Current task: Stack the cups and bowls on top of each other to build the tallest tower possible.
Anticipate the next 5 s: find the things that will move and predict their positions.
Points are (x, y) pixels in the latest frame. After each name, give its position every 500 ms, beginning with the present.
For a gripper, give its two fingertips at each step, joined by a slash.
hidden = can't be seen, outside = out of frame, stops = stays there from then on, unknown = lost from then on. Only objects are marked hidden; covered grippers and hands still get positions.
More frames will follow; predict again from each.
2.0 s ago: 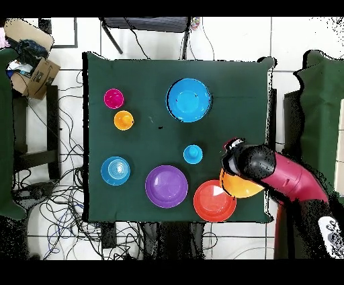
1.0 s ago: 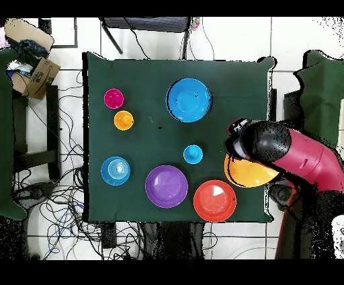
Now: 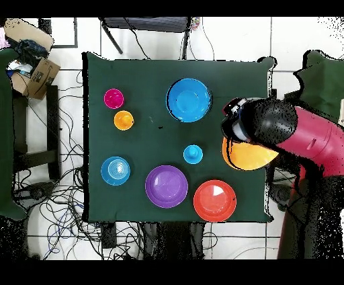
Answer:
large orange bowl: (252, 141) (240, 147) (227, 148) (220, 139) (217, 133) (218, 124) (220, 112) (220, 99) (206, 95) (199, 100) (200, 109)
gripper: (243, 115)/(243, 115) (229, 124)/(229, 124) (212, 125)/(212, 125) (203, 117)/(203, 117) (197, 115)/(197, 115) (195, 107)/(195, 107) (198, 90)/(198, 90) (195, 79)/(195, 79) (179, 76)/(179, 76) (174, 84)/(174, 84) (179, 93)/(179, 93)

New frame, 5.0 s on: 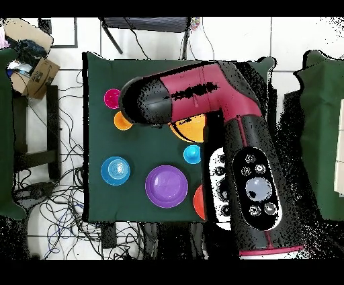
large orange bowl: (200, 109) (200, 106) (199, 101) (201, 98) (205, 98) (204, 96) (202, 97) (200, 96) (201, 99) stops
gripper: (179, 93)/(179, 93) (177, 90)/(177, 90) (175, 86)/(175, 86) (179, 85)/(179, 85) (185, 86)/(185, 86) (182, 88)/(182, 88) (179, 89)/(179, 89) (179, 88)/(179, 88) (179, 91)/(179, 91) (181, 94)/(181, 94) (178, 94)/(178, 94)

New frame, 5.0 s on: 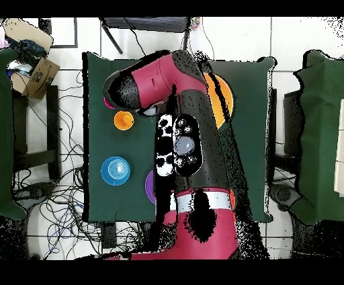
large orange bowl: (201, 101) (202, 98) (202, 98) (198, 100) (198, 103) (199, 103) (196, 101) (191, 97) (187, 96) (182, 94) (180, 91)
gripper: (178, 94)/(178, 94) (179, 90)/(179, 90) (179, 87)/(179, 87) (175, 89)/(175, 89) (176, 93)/(176, 93) (177, 92)/(177, 92) (175, 90)/(175, 90) (171, 88)/(171, 88) (167, 87)/(167, 87) (163, 84)/(163, 84) (161, 80)/(161, 80)

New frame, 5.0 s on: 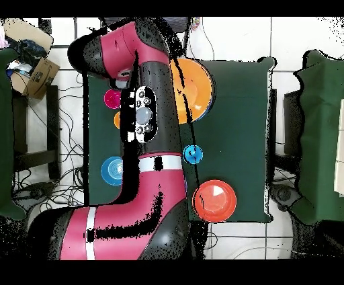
large orange bowl: (180, 91) (180, 90) (180, 90) (181, 90) (182, 90) (187, 94) (195, 95) (199, 95) (198, 95) stops
gripper: (161, 80)/(161, 80) (162, 79)/(162, 79) (162, 79)/(162, 79) (162, 79)/(162, 79) (163, 79)/(163, 79) (168, 84)/(168, 84) (177, 83)/(177, 83) (179, 83)/(179, 83) (178, 83)/(178, 83) stops

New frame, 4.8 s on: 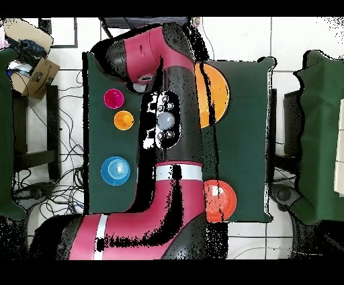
large orange bowl: (196, 95) (194, 96) (193, 94) (191, 90) (189, 92) (187, 93) (185, 94) (184, 94) (186, 92) (189, 92) (190, 93)
gripper: (177, 84)/(177, 84) (175, 84)/(175, 84) (173, 82)/(173, 82) (172, 78)/(172, 78) (171, 79)/(171, 79) (168, 82)/(168, 82) (167, 83)/(167, 83) (166, 83)/(166, 83) (168, 81)/(168, 81) (171, 81)/(171, 81) (173, 81)/(173, 81)

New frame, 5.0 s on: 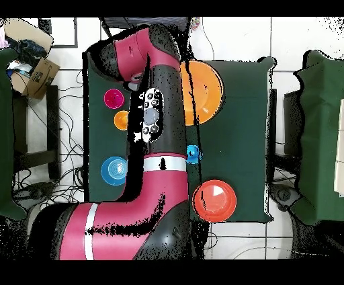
gripper: (173, 81)/(173, 81) (172, 81)/(172, 81) (170, 81)/(170, 81) (170, 81)/(170, 81) (167, 80)/(173, 82) (167, 80)/(177, 82) (168, 80)/(178, 82) (166, 79)/(175, 81) (163, 76)/(173, 79) (162, 74)/(172, 77) (160, 70)/(171, 73)

